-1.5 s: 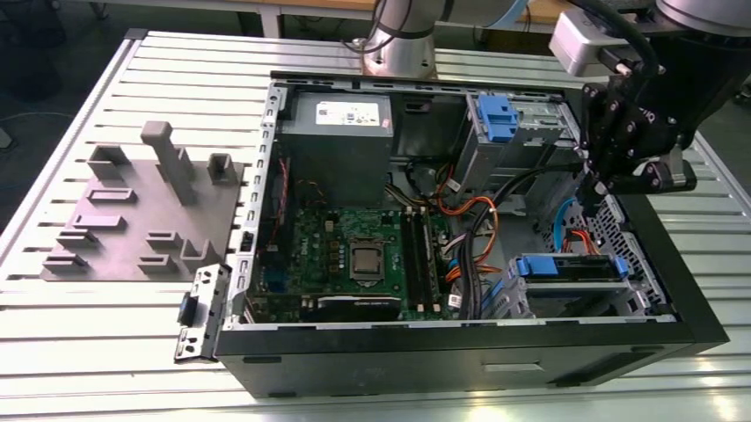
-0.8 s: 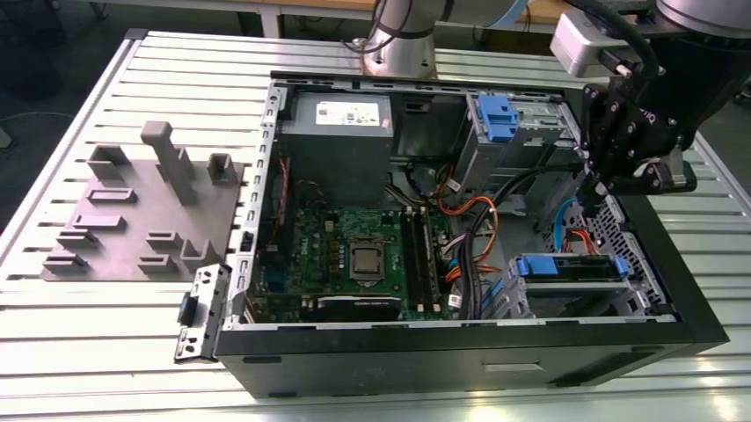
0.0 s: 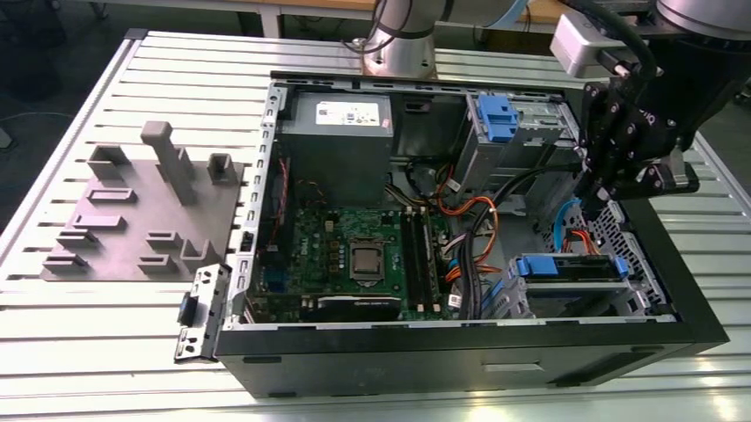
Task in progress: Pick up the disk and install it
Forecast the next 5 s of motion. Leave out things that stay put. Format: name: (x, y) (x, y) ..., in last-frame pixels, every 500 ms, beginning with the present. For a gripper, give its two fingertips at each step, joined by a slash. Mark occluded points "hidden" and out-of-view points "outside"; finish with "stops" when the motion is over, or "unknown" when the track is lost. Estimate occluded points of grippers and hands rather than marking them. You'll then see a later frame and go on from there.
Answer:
gripper: (586, 195)/(592, 207) (587, 194)/(593, 205) (585, 196)/(591, 208) (579, 199)/(588, 216) (579, 204)/(584, 215) (579, 208)/(582, 213) (578, 211)/(581, 216) (577, 218)/(579, 223) (577, 225)/(579, 230) stops

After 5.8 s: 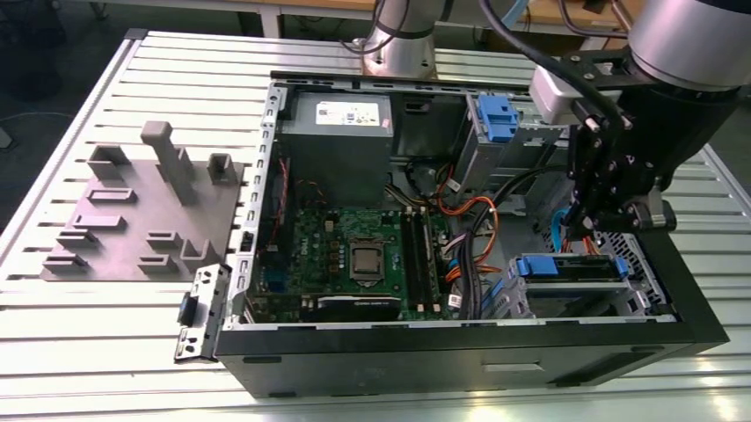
gripper: (577, 226)/(579, 232) (578, 232)/(580, 237) (577, 239)/(580, 245) (577, 244)/(579, 250) (575, 247)/(578, 253) (575, 249)/(578, 255) (574, 251)/(577, 257) stops

